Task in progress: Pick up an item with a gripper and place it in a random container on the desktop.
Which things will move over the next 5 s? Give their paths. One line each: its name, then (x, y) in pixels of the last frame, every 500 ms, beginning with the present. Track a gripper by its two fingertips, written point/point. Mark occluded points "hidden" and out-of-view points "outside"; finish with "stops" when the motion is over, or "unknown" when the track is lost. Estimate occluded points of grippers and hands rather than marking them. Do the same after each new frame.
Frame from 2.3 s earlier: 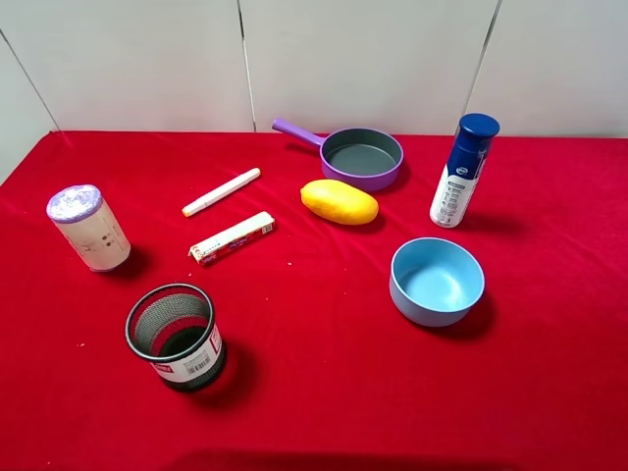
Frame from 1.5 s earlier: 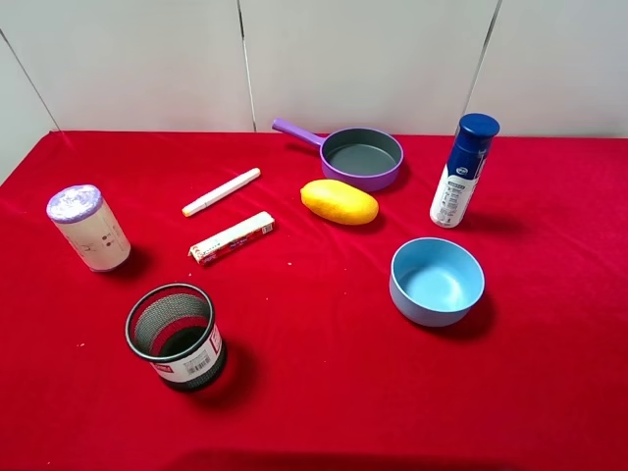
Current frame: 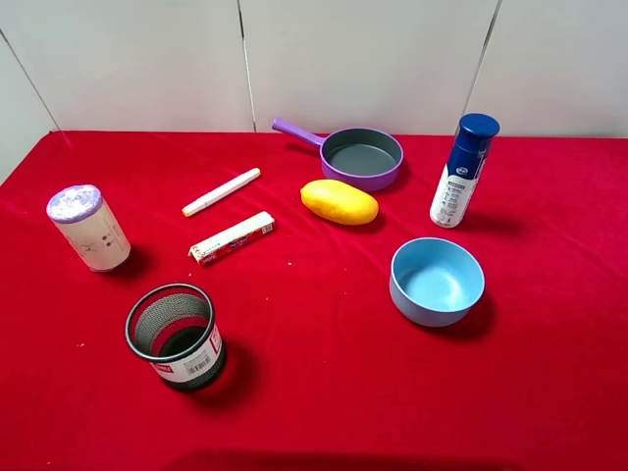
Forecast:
black robot gripper: outside outside outside outside outside (549, 103)/(626, 107) (515, 90)/(602, 94) (484, 101)/(563, 104) (455, 117)/(526, 117) (440, 137)/(507, 134) (438, 157)/(504, 151)

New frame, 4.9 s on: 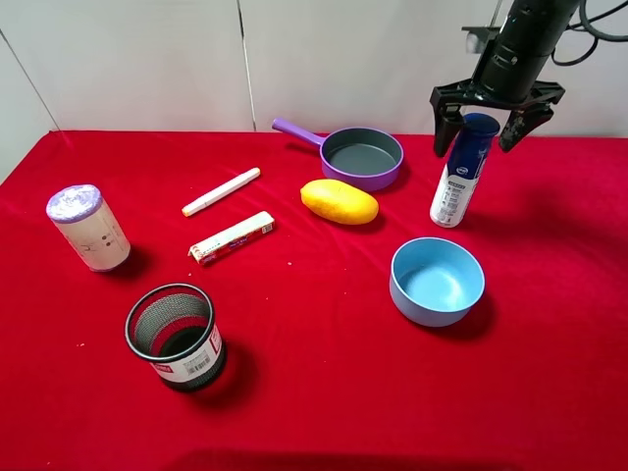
blue and white bottle: (462, 171) (462, 171) (463, 171) (465, 171) (465, 169) (476, 134) (471, 109) (480, 126) (491, 161) (495, 200) (488, 210)
black robot gripper: (439, 154)/(504, 149) (437, 164)/(501, 157) (443, 170)/(495, 162) (452, 171)/(488, 164) (452, 169)/(488, 162) (462, 134)/(500, 128) (457, 108)/(496, 102) (464, 126)/(507, 119) (472, 162)/(518, 156) (475, 199)/(522, 195) (469, 209)/(517, 204)

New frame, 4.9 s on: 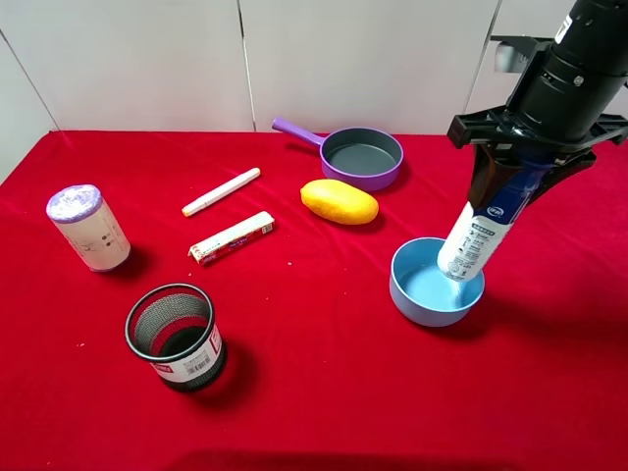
blue and white bottle: (496, 209) (471, 219) (460, 231) (455, 236) stops
black robot gripper: (476, 208)/(524, 204) (453, 217)/(499, 210) (443, 229)/(487, 221) (434, 231)/(491, 219) (426, 232)/(500, 214) (425, 223)/(504, 207) (436, 210)/(520, 195) (458, 187)/(550, 173) (515, 132)/(584, 123) (625, 61)/(626, 54) outside

